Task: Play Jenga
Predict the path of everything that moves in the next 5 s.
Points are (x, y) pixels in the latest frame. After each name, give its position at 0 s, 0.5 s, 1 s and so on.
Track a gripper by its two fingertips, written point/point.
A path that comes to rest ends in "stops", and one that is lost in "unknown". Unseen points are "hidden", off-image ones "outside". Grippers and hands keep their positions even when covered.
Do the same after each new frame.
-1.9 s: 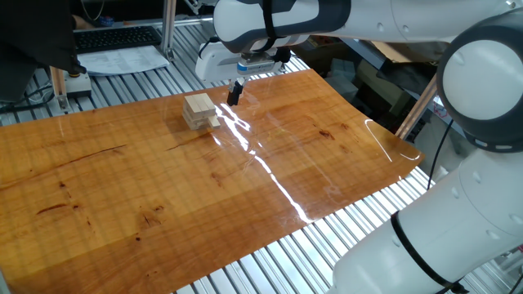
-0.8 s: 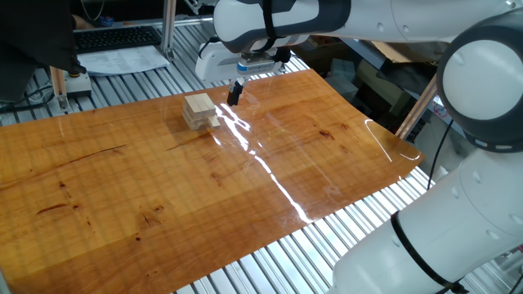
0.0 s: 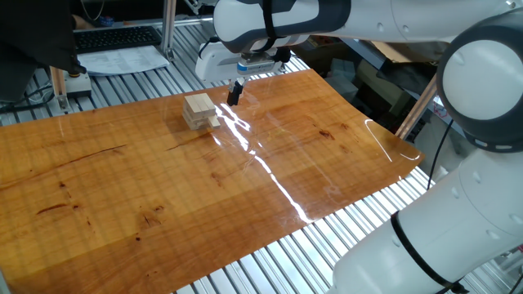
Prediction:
gripper: (232, 104)/(232, 104) (234, 104)/(234, 104) (234, 105)/(234, 105) (234, 105)/(234, 105) (234, 105)/(234, 105) (234, 106)/(234, 106) (234, 105)/(234, 105) (234, 105)/(234, 105) (234, 105)/(234, 105) (233, 107)/(233, 107) (230, 115)/(230, 115)

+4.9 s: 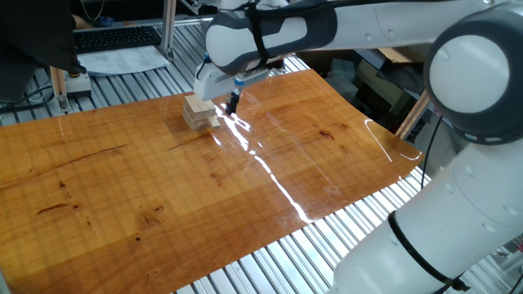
gripper: (231, 113)/(231, 113) (227, 118)/(227, 118) (224, 116)/(224, 116) (223, 123)/(223, 123) (224, 124)/(224, 124) (223, 124)/(223, 124) (223, 123)/(223, 123) (222, 123)/(222, 123) (222, 124)/(222, 124) (220, 120)/(220, 120) (212, 109)/(212, 109)

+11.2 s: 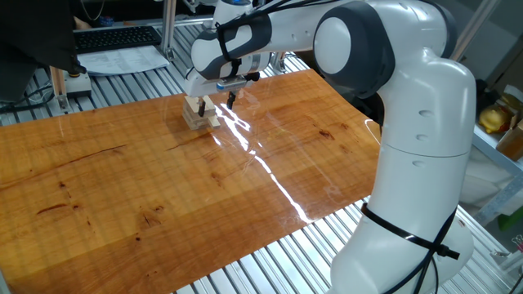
gripper: (227, 108)/(203, 115) (228, 110)/(203, 116) (228, 119)/(204, 125) (228, 121)/(205, 128) (228, 121)/(205, 127) (228, 121)/(205, 127) (228, 121)/(205, 127) (228, 121)/(205, 127) (219, 123)/(215, 125) stops

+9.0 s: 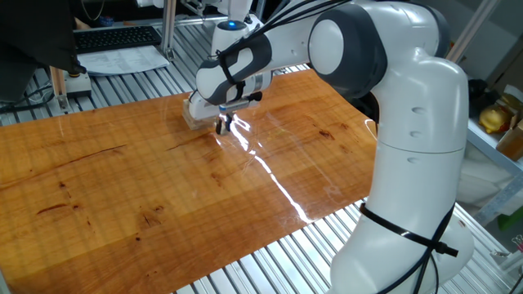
wooden Jenga block: (219, 126) (221, 129) (223, 134) (225, 136) (226, 136) (226, 136) (227, 134) stops
gripper: (226, 131)/(221, 132) (228, 135)/(223, 136) (230, 138)/(225, 139) (232, 140)/(226, 141) (232, 141)/(227, 142) (233, 139)/(228, 141) (234, 137)/(229, 139) stops

